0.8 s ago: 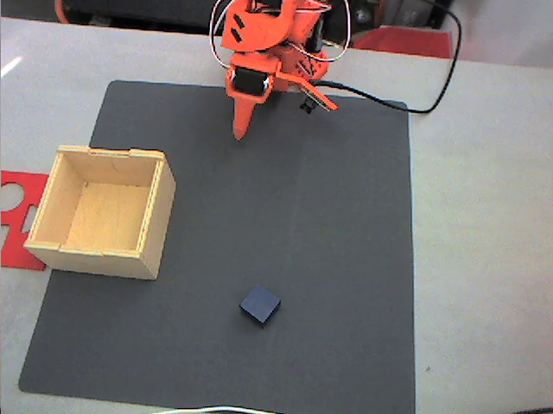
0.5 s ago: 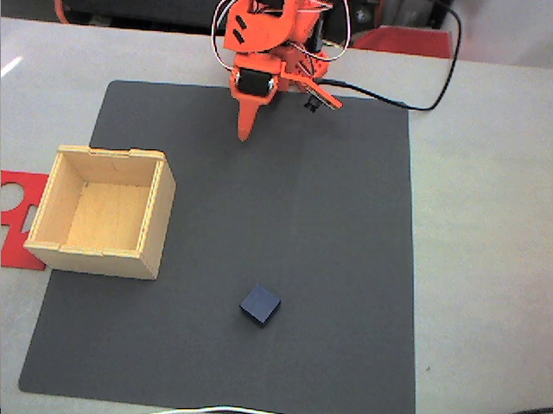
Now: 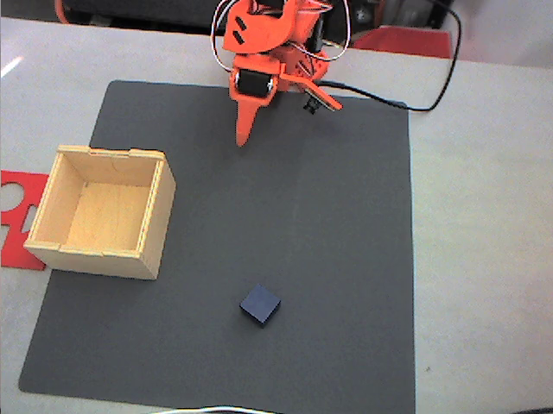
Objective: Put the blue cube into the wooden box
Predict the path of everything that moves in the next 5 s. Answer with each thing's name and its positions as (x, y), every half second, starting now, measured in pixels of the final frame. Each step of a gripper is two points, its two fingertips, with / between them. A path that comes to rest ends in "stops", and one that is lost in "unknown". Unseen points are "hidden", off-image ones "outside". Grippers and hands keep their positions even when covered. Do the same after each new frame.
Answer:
dark blue cube: (260, 305) (260, 305) (260, 305) (260, 305) (260, 305) (262, 305) (265, 302) (272, 300) (238, 310) (139, 241) (27, 151)
gripper: (241, 143)/(241, 144) (207, 173)/(204, 179) (189, 244)/(187, 258) (185, 279)/(197, 319) (225, 297)/(253, 336) (235, 310)/(246, 324) (250, 306)/(283, 344) (265, 291)/(298, 321) (249, 310)/(263, 324) (116, 225)/(118, 239) (38, 160)/(24, 171)

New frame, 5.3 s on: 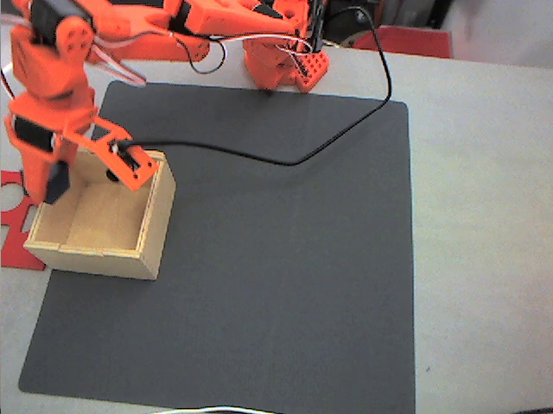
dark blue cube: (49, 180) (85, 207) (94, 213) (97, 215) (100, 217) stops
gripper: (57, 182)/(43, 195) (95, 205)/(83, 219) (105, 210)/(93, 224) (111, 213)/(99, 229) (114, 215)/(98, 236) (103, 207)/(86, 231) (123, 133)/(123, 134) (244, 14)/(244, 14) (228, 65)/(228, 65) (239, 137)/(239, 137) (238, 138)/(238, 138)

